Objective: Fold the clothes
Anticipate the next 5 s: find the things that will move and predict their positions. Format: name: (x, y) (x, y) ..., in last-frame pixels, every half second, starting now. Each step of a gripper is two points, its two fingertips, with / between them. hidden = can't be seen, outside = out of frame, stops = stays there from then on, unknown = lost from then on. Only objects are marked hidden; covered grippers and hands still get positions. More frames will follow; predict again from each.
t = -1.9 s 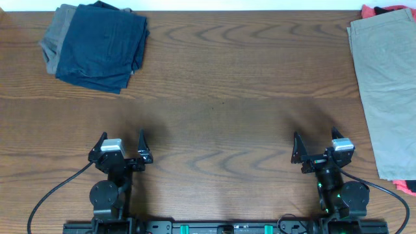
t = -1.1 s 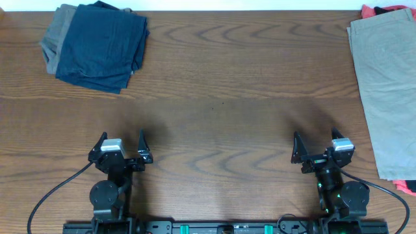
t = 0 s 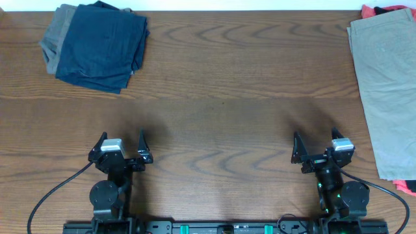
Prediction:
robot's right gripper: (296, 132)/(331, 128) (296, 132)/(331, 128) (296, 132)/(331, 128) (271, 151)/(283, 142) (275, 161)/(280, 142) (283, 156)/(296, 127) (293, 66)/(326, 62) (334, 30)/(373, 29) (348, 43)/(383, 39) (346, 67)/(377, 61) (363, 71)/(389, 67)

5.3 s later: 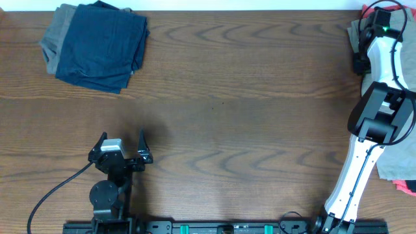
khaki shorts: (390, 90) (391, 90) (394, 91) (376, 90) (324, 95) (276, 107) (257, 122) (246, 131) stops
robot's right gripper: (368, 72)/(380, 70) (372, 73)/(372, 73) (391, 56)/(391, 56) (364, 55)/(364, 55) (265, 62)/(265, 62) (213, 119)/(213, 119) (198, 140)/(208, 134) (260, 92)/(289, 88) (338, 94)/(376, 105) (325, 123)/(354, 135) (313, 131)/(337, 144)

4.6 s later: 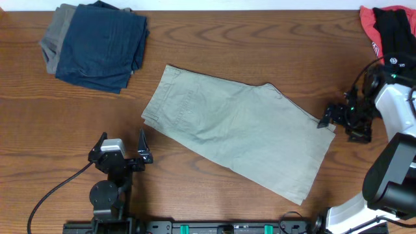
khaki shorts: (246, 131) (245, 130) (245, 129) (251, 119) (261, 110) (267, 105) (267, 105) (267, 105) (258, 111) (254, 115) (254, 115)
robot's right gripper: (319, 126)/(347, 139) (314, 131)/(336, 143) (325, 130)/(325, 130) (333, 102)/(333, 102) (341, 68)/(356, 73) (304, 72)/(331, 81) (238, 92)/(238, 92) (205, 123)/(205, 123) (193, 136)/(193, 136) (194, 132)/(214, 128) (301, 85)/(332, 99)

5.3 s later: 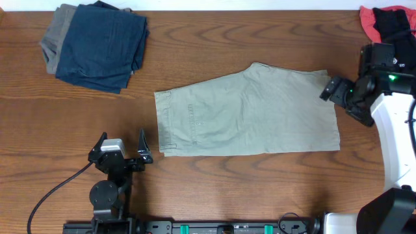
robot's left gripper: (109, 131)/(143, 131) (113, 130)/(147, 131) (150, 134)/(171, 142) (141, 120)/(169, 125) (145, 124)/(171, 119) (150, 125)/(174, 119) (150, 119)/(174, 113) (154, 121)/(177, 116) (158, 125)/(178, 120) (172, 125)/(188, 122) (178, 130)/(178, 129)

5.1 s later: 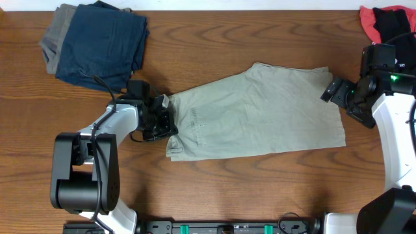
khaki shorts: (259, 115) (242, 122) (205, 120) (184, 119) (190, 119) (196, 120) stops
robot's left gripper: (177, 130)/(178, 130) (158, 134)/(158, 134) (134, 109)/(135, 109) (123, 99)/(124, 99) (160, 99)/(161, 99) (200, 108)/(201, 108) (210, 113)/(211, 114) (215, 121)/(216, 121) (208, 122)/(221, 125) (220, 131)/(222, 131) (236, 150)/(236, 150)

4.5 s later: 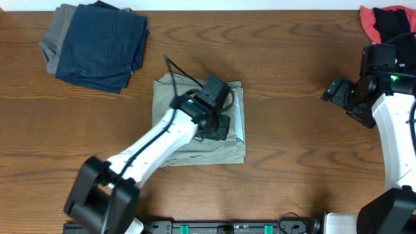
khaki shorts: (198, 121) (198, 121) (198, 121) (198, 121) (198, 121) (198, 121) (198, 121) (186, 103) (154, 64) (131, 44) (122, 40)
robot's left gripper: (220, 131)/(222, 131) (236, 150)/(236, 150) (232, 152)/(234, 153) (163, 109)/(194, 110) (138, 119)/(162, 111) (152, 126)/(169, 120) (162, 126)/(163, 126) (157, 98)/(157, 98) (135, 46)/(135, 46) (115, 20)/(116, 20) (109, 13)/(110, 13)

